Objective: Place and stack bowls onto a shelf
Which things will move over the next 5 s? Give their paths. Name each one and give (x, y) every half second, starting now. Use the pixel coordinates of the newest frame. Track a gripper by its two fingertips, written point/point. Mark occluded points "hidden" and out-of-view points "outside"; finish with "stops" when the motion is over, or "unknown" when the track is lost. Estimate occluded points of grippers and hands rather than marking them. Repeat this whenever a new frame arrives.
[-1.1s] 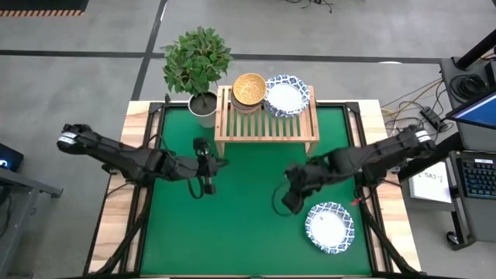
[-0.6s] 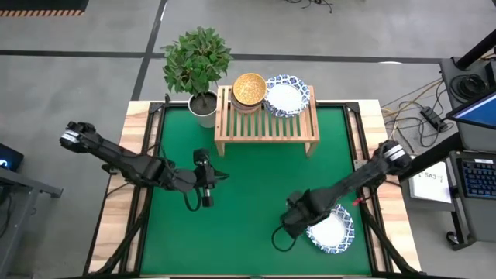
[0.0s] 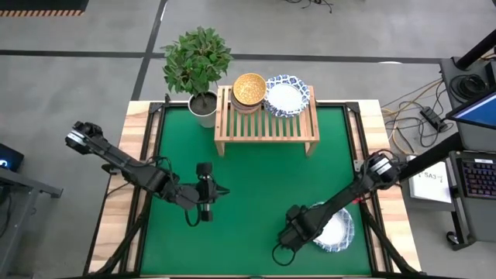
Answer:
blue and white patterned plate: (329, 227) (299, 210) (281, 126) (288, 85) (288, 92) stops
robot's left gripper: (230, 191)/(230, 191) (230, 187)/(230, 187) (222, 179)/(222, 179) (216, 165)/(216, 165) (217, 165)/(217, 165) (212, 166)/(212, 166) (200, 161)/(200, 161) (193, 143)/(193, 143) (188, 143)/(188, 143) (186, 144)/(186, 144) (192, 150)/(192, 150)
robot's right gripper: (306, 235)/(310, 231) (287, 223)/(287, 223) (280, 137)/(280, 137) (284, 92)/(285, 92) (280, 95)/(283, 91) (268, 125)/(268, 119) (277, 156)/(277, 150) (292, 160)/(291, 154) (304, 160)/(304, 157) (310, 162)/(310, 159) (318, 169)/(317, 166)

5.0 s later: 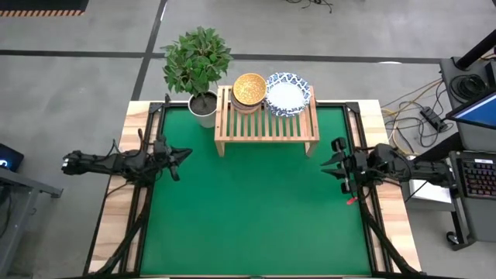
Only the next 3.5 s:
robot's right gripper: (318, 169)/(317, 166) (317, 179)/(315, 176) stops

